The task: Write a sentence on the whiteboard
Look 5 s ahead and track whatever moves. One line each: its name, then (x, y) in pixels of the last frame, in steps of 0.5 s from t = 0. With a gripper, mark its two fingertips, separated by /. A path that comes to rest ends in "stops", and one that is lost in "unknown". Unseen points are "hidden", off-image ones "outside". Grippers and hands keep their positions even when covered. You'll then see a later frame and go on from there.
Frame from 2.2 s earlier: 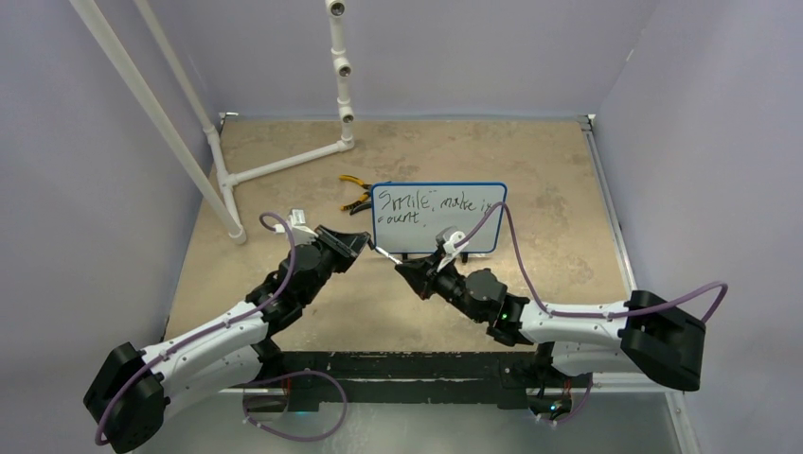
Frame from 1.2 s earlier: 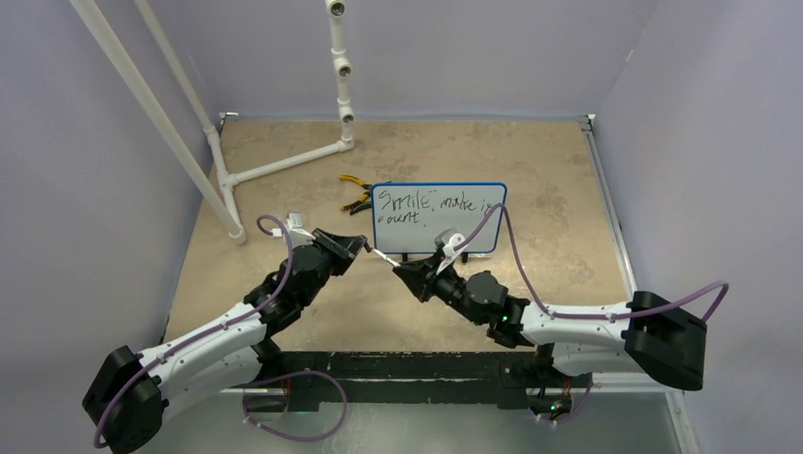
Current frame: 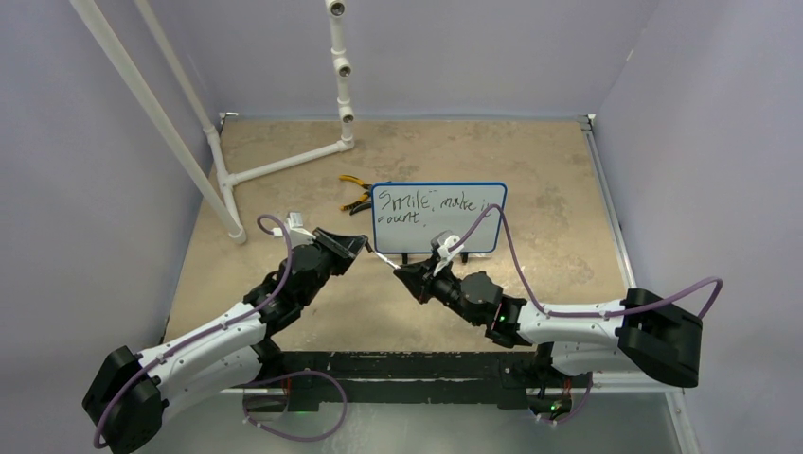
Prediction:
white marker pen: (393, 265) (393, 264) (393, 263) (394, 258) (394, 244) (411, 232) (422, 231) (418, 226) (405, 220) (399, 215) (382, 200)
black marker cap: (368, 247) (369, 247) (371, 247) (375, 245) (321, 337) (291, 344) stops
robot's left gripper: (363, 239)/(365, 236) (363, 239)/(365, 237) (366, 239)/(368, 237) (369, 239)/(370, 236) (369, 234)/(370, 233) (351, 247)/(362, 242) (337, 242)/(353, 238) (396, 209)/(405, 214) (400, 213)/(409, 217) (408, 210)/(409, 210) (382, 176)/(384, 176)
robot's right gripper: (395, 269)/(397, 268) (395, 269)/(396, 268) (395, 268)/(397, 267) (397, 263)/(399, 262) (396, 247)/(397, 247) (415, 240)/(417, 240) (426, 240)/(428, 239) (417, 235)/(419, 234) (407, 230)/(409, 229) (403, 228)/(405, 227) (386, 249)/(408, 231)

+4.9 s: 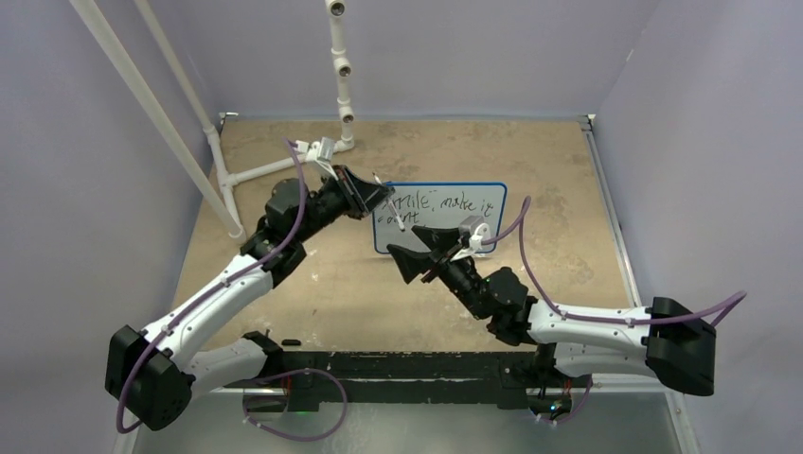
white marker pen: (390, 203) (331, 179) (305, 172) (301, 172) (301, 172) (301, 172) (302, 173) (309, 177) stops
robot's left gripper: (390, 186)/(391, 186) (330, 156)/(333, 157) (300, 156)/(303, 156) (298, 157)/(301, 157) (298, 157)/(301, 157) (299, 158)/(302, 158) (300, 158)/(302, 158) (308, 162)/(311, 163) stops
robot's right gripper: (389, 244)/(410, 227) (325, 297)/(336, 279) (299, 333)/(303, 318) (289, 349)/(290, 337) (292, 342)/(293, 336) (289, 346)/(290, 342) (329, 329)/(329, 329) (383, 324)/(383, 324) (381, 317)/(390, 310) stops

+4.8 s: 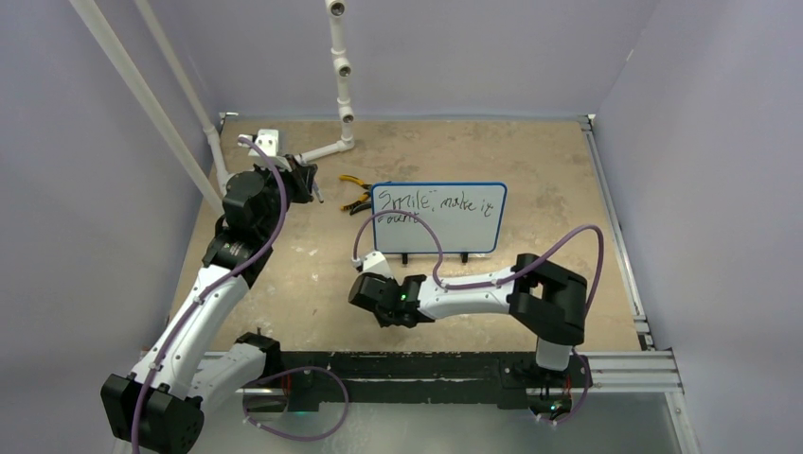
white marker pen: (310, 178) (314, 186) (361, 245) (394, 274) (406, 274) (409, 270) stops
black marker cap: hidden hidden (428, 222) (426, 220) (417, 223) (413, 228) (412, 229) (412, 230) (412, 234) stops
robot's left gripper: (311, 164)/(313, 165) (314, 172)/(316, 172) (364, 227)/(365, 228) (407, 265)/(407, 267) (418, 263)/(418, 265) (419, 260)/(420, 262) (420, 259)/(420, 261) stops
robot's right gripper: (382, 312)/(389, 307) (385, 308)/(385, 308) (417, 235)/(417, 235) (434, 206)/(434, 206) (420, 211)/(420, 211) (415, 217)/(415, 217) (414, 218)/(414, 218) (414, 218)/(414, 218) (413, 221)/(413, 221) (414, 225)/(414, 225) (410, 233)/(410, 233)

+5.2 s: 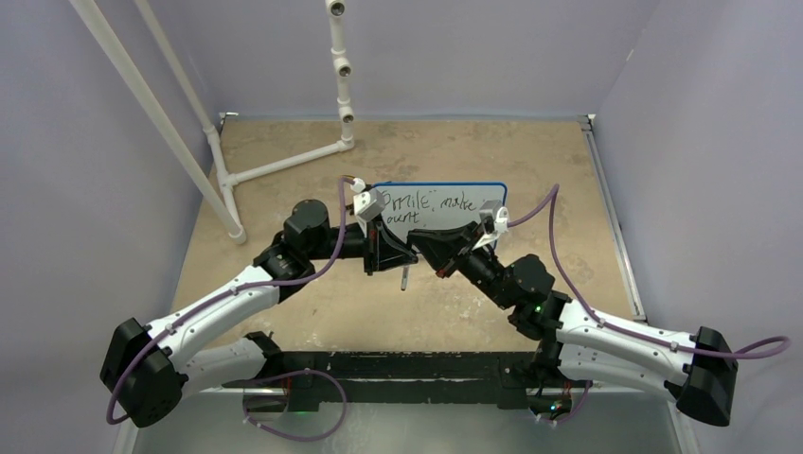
white marker pen: (406, 265) (408, 245) (404, 240) (404, 239) (410, 237) (414, 239) (409, 247) (407, 249) (407, 254) stops
black marker cap: (409, 241) (409, 222) (404, 217) (402, 215) (410, 214) (415, 216) (407, 224) (403, 229) (404, 233) stops
robot's left gripper: (417, 253)/(417, 255) (418, 236)/(419, 239) (413, 226)/(413, 229) (414, 228)/(414, 231) (406, 223)/(415, 244) (406, 191)/(417, 221) (415, 204)/(421, 221) (414, 221)/(415, 224) (414, 229)/(415, 232) (412, 235)/(413, 239) (413, 236)/(414, 240)
robot's right gripper: (410, 234)/(410, 234) (403, 247)/(418, 232) (401, 257)/(416, 241) (394, 247)/(399, 242) (402, 240)/(402, 240) (403, 249)/(403, 249) (400, 255)/(400, 255) (399, 258)/(400, 257) (403, 262)/(403, 262) stops

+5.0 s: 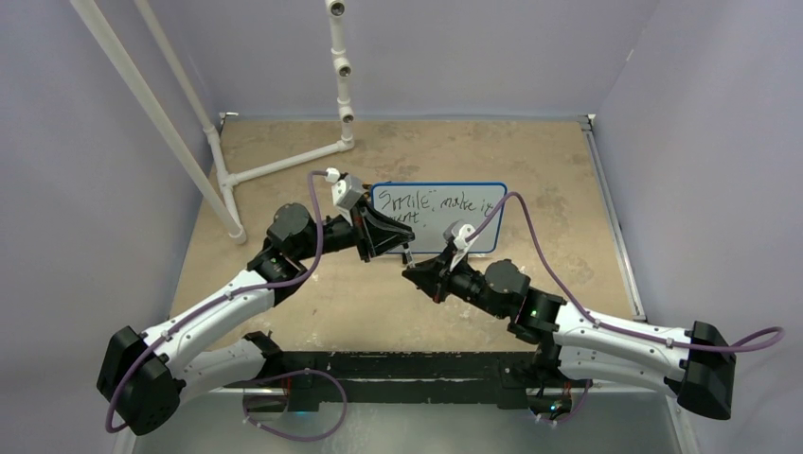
white marker pen: (409, 258) (412, 260) (413, 260) (415, 258) (417, 258) (420, 256) (422, 252) (422, 254) (419, 276) (423, 287) (426, 299)
black marker cap: (404, 238) (407, 241) (408, 241) (410, 238) (412, 238) (414, 236) (415, 232) (411, 234) (407, 257) (410, 268) (413, 279)
robot's left gripper: (413, 236)/(414, 240) (415, 240)/(416, 243) (417, 240)/(418, 243) (420, 238)/(422, 241) (422, 238)/(424, 241) (424, 240)/(425, 244) (426, 218)/(429, 224) (354, 166)/(379, 174) (320, 180)/(350, 182) (312, 178)/(344, 180) (295, 173)/(330, 174)
robot's right gripper: (406, 265)/(406, 265) (408, 267)/(408, 266) (409, 266)/(409, 265) (411, 262)/(411, 262) (411, 262)/(412, 261) (414, 258)/(414, 258) (419, 254)/(419, 254) (423, 265)/(424, 265) (419, 300)/(428, 297) (399, 249)/(432, 237) (501, 150)/(538, 154)

